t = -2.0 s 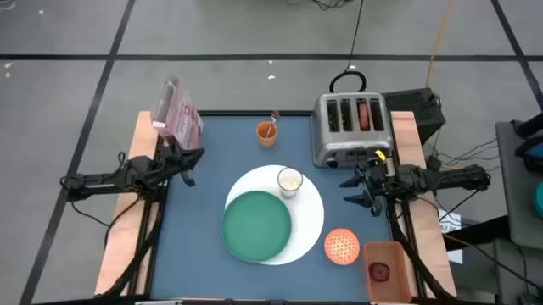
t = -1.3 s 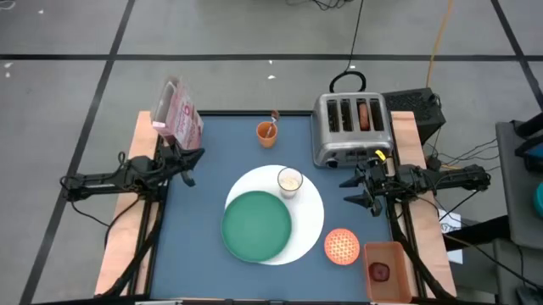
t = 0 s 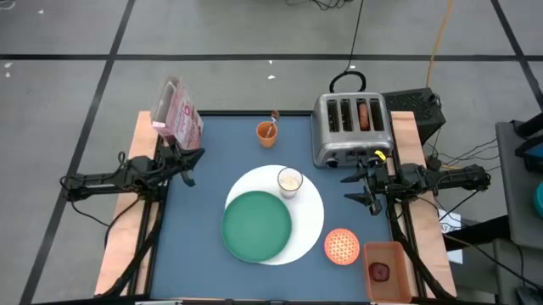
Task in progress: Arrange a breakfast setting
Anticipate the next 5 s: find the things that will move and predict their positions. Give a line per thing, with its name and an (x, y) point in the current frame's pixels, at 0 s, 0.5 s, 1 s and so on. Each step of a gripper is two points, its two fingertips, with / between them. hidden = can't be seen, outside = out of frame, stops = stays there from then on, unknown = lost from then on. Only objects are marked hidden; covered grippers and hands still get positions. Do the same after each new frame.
robot's right gripper: (344, 196)/(340, 183) (344, 198)/(340, 181) (344, 198)/(340, 177) (345, 198)/(340, 178) (347, 196)/(339, 177) (334, 215)/(328, 197) (338, 233)/(340, 219) (340, 244)/(342, 228) (339, 243)/(343, 228) (341, 238)/(343, 231) (336, 232)/(336, 231)

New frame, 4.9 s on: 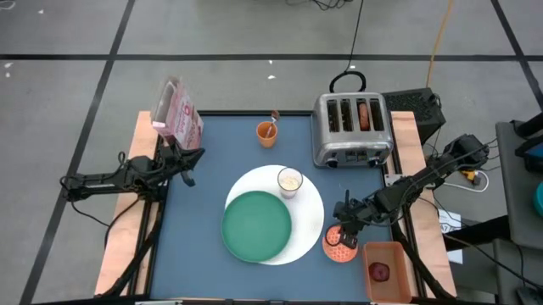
orange perforated round dish: (339, 243) (327, 232) (316, 219) (314, 217) (314, 217) (311, 216) stops
robot's right gripper: (338, 233)/(338, 232) (324, 222)/(325, 221) (314, 208)/(314, 207) (314, 206)/(314, 206) (314, 207)/(314, 206) (310, 206)/(312, 202) (310, 207)/(312, 202) (311, 198)/(311, 193) (316, 192)/(316, 187) stops

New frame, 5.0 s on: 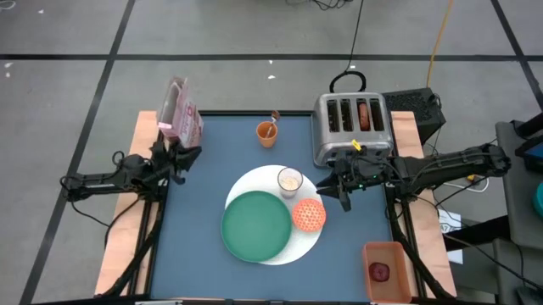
robot's left gripper: (201, 147)/(201, 150) (202, 152)/(202, 154) (202, 149)/(202, 152) (205, 151)/(205, 160) (206, 156)/(204, 169) (207, 161)/(205, 174) (213, 162)/(216, 177) (196, 135)/(208, 149) (167, 117)/(184, 126) (161, 112)/(179, 119) (169, 112)/(187, 121)

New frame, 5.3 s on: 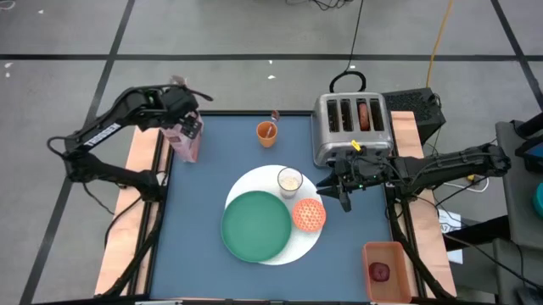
pink cereal box: (182, 121) (182, 121) (181, 121) (181, 122) (182, 120) (183, 118) (195, 109) (206, 100) (217, 91) (234, 107) (250, 122)
robot's left gripper: (172, 112)/(189, 121) (175, 112)/(191, 123) (173, 111)/(190, 121) (177, 114)/(193, 123) (183, 117)/(188, 120) (185, 118)/(185, 118) (186, 105)/(186, 105) (188, 89)/(188, 89) (201, 100)/(201, 100) (214, 111)/(214, 111) (227, 126)/(227, 126)
robot's right gripper: (316, 192)/(316, 186) (316, 192)/(316, 186) (316, 192)/(316, 186) (316, 192)/(316, 186) (316, 192)/(316, 186) (316, 192)/(316, 186) (316, 192)/(316, 186) (315, 192)/(315, 185) (314, 191)/(312, 177) (312, 186)/(311, 163) (310, 159)/(317, 136)

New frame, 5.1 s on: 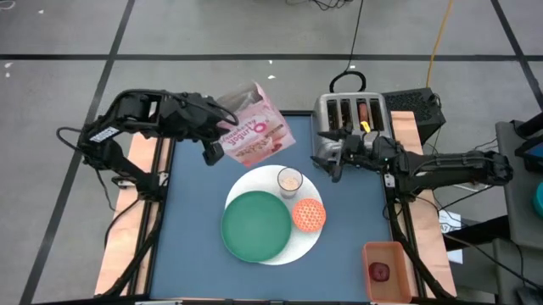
pink cereal box: (254, 125) (260, 135) (265, 135) (270, 135) (275, 134) (280, 130) (282, 120) (284, 110) (287, 112) (292, 119) (297, 119)
robot's left gripper: (229, 129)/(229, 129) (235, 138)/(235, 138) (238, 143)/(238, 143) (244, 139)/(244, 139) (246, 137)/(246, 137) (249, 132)/(249, 132) (244, 120)/(244, 120) (246, 116)/(246, 116) (250, 118)/(250, 118) (260, 124)/(260, 124) (266, 126)/(266, 126)
robot's right gripper: (311, 155)/(318, 133) (314, 149)/(317, 127) (319, 144)/(317, 125) (320, 135)/(320, 118) (327, 137)/(326, 117) (343, 139)/(341, 117) (342, 145)/(339, 124) (335, 148)/(332, 127) (328, 147)/(324, 125) (325, 150)/(320, 126) (322, 149)/(317, 125)

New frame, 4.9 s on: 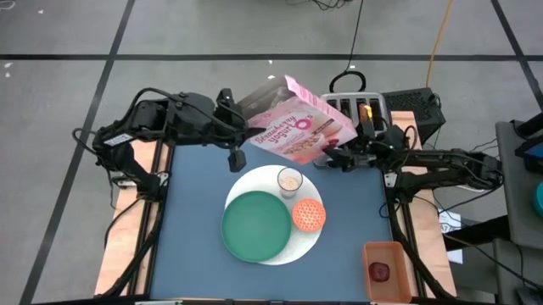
pink cereal box: (297, 119) (299, 119) (299, 120) (299, 121) (298, 123) (298, 125) (301, 120) (307, 122) (319, 129) (333, 138) (345, 147)
robot's left gripper: (266, 126)/(266, 126) (268, 126)/(268, 126) (268, 127)/(268, 127) (268, 126)/(268, 127) (268, 126)/(268, 127) (268, 125)/(269, 129) (259, 114)/(261, 126) (240, 112)/(243, 124) (231, 126)/(233, 137) (234, 135)/(238, 144) (249, 145)/(252, 154)
robot's right gripper: (323, 149)/(318, 124) (321, 149)/(317, 125) (320, 145)/(317, 128) (320, 144)/(318, 129) (320, 144)/(318, 129) (320, 144)/(317, 129) (326, 140)/(323, 126) (333, 141)/(330, 126) (344, 147)/(341, 131) (360, 155)/(357, 139) (372, 164)/(368, 149)

